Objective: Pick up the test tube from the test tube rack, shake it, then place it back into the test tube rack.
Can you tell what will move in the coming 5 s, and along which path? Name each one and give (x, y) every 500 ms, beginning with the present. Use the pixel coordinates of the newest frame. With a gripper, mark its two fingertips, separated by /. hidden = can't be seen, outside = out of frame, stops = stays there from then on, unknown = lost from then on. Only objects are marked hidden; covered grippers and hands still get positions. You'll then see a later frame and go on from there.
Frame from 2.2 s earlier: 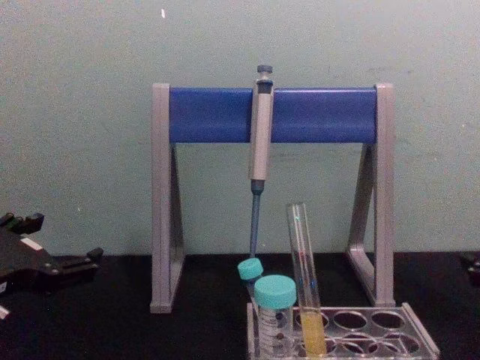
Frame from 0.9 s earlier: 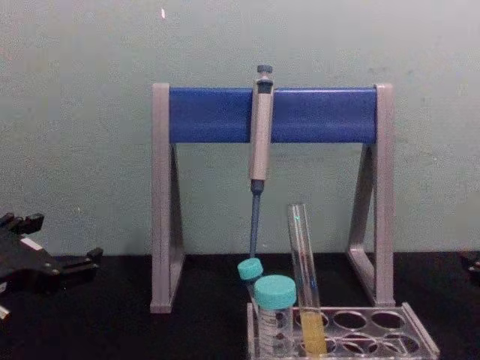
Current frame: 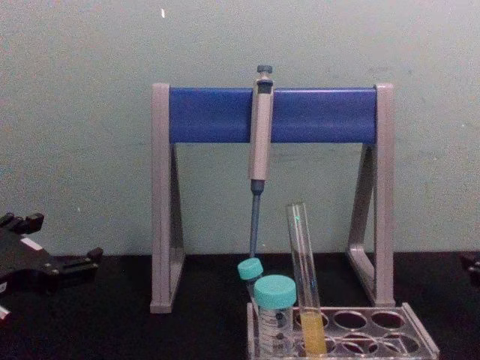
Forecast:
robot's right gripper: (467, 258)/outside (467, 258)/outside (449, 270)/outside (393, 279)/(441, 256) (348, 293)/(384, 266) (315, 280)/(350, 250) (292, 268)/(328, 241) (279, 267)/(314, 239) (279, 267)/(315, 239) (284, 261)/(308, 242) (294, 254)/(303, 248)

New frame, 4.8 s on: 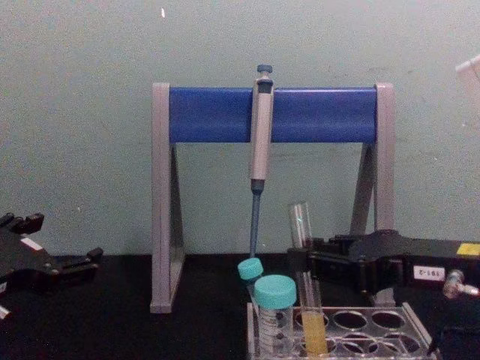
glass test tube with yellow liquid: (310, 289) (313, 287) (314, 287) (316, 279) (319, 262) (329, 200) (331, 153) (341, 160) (356, 182) (323, 173) (369, 176)
robot's right gripper: (291, 257)/(304, 246) (294, 254)/(303, 248) (295, 255)/(303, 248) (295, 247)/(304, 241) (304, 232)/(313, 226) (315, 154)/(324, 149) (325, 101)/(334, 99) (339, 102)/(348, 99) (340, 131)/(349, 128) (311, 124)/(320, 121) (359, 124)/(369, 121)

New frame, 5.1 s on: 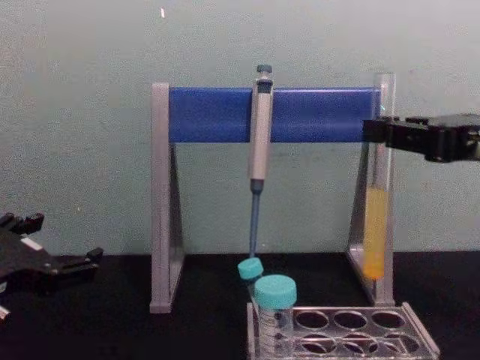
glass test tube with yellow liquid: (379, 177) (348, 190) (326, 174) (345, 173) (356, 186) (349, 200) (337, 186) (352, 177) (348, 186) (338, 200) (331, 217)
robot's right gripper: (367, 127)/(376, 124) (328, 139)/(337, 136) (314, 124)/(324, 122) (331, 124)/(341, 122) (372, 131)/(381, 128) (337, 147)/(346, 144) (320, 131)/(330, 129) (343, 128)/(353, 125) (342, 125)/(352, 122) (330, 132)/(338, 127) (319, 166)/(326, 160)

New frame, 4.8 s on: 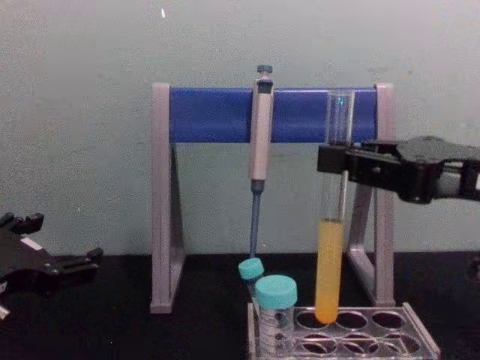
glass test tube with yellow liquid: (333, 208) (329, 232) (325, 242) (320, 260) (319, 273) (318, 282) (318, 291) stops
robot's right gripper: (321, 154)/(328, 148) (316, 179)/(323, 173) (312, 191)/(319, 185) (307, 213)/(314, 206) (303, 239)/(311, 232) (304, 257)/(312, 250) (305, 260)/(313, 253) (295, 265)/(316, 248) (290, 271)/(323, 243) (297, 211)/(331, 185) (403, 134)/(458, 120)

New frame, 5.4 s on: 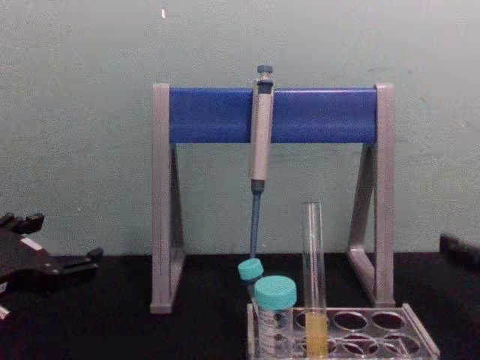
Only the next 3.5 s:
robot's right gripper: (446, 237)/outside (440, 309)/outside (437, 315)/outside stops

